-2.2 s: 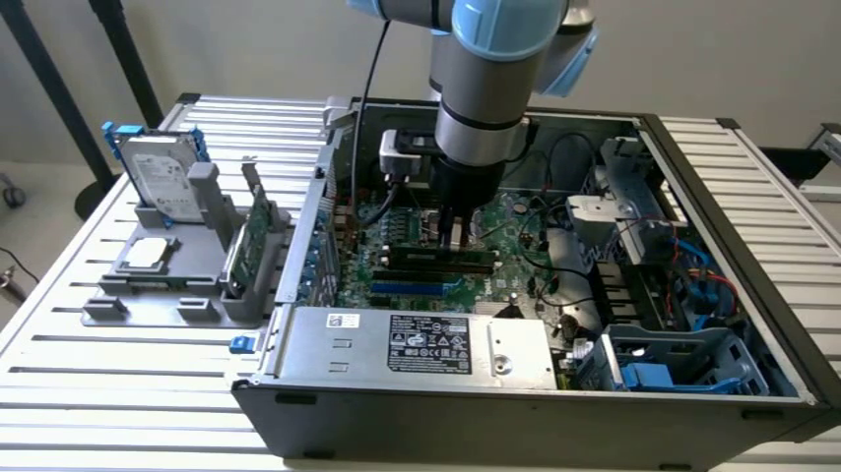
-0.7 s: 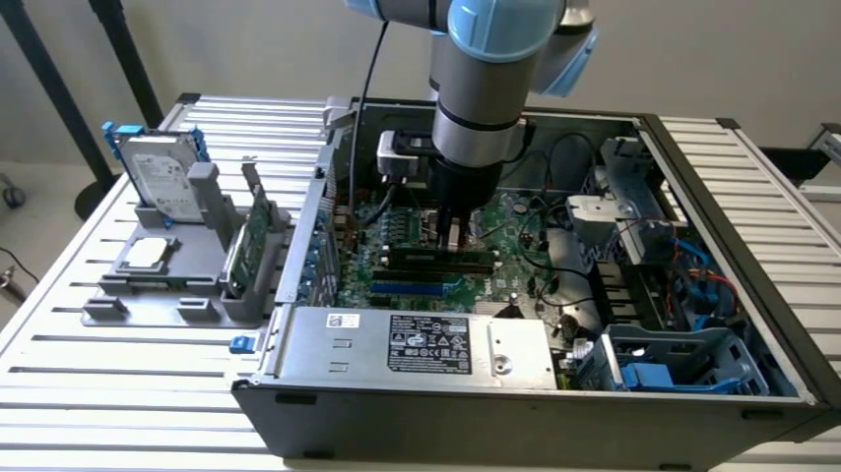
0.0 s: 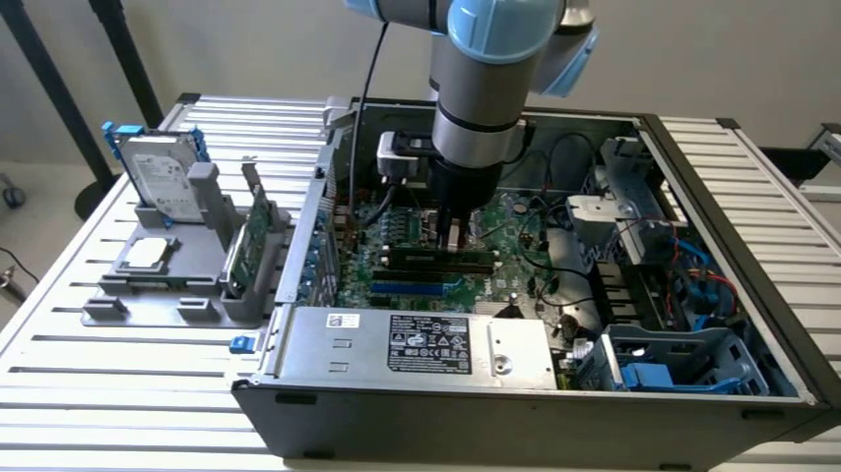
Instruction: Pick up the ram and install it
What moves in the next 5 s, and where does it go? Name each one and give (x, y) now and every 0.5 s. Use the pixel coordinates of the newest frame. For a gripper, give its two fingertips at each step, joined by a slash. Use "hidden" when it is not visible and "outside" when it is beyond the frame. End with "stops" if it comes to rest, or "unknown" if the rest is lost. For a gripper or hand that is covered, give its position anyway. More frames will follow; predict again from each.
gripper: (443, 260)/(443, 263) (443, 260)/(443, 262) (444, 260)/(443, 262) (443, 259)/(443, 261) (443, 259)/(443, 262) (443, 260)/(443, 262) (443, 260)/(443, 262) (443, 259)/(443, 263) (444, 253)/(444, 261) (445, 245)/(445, 253) (445, 243)/(445, 248)

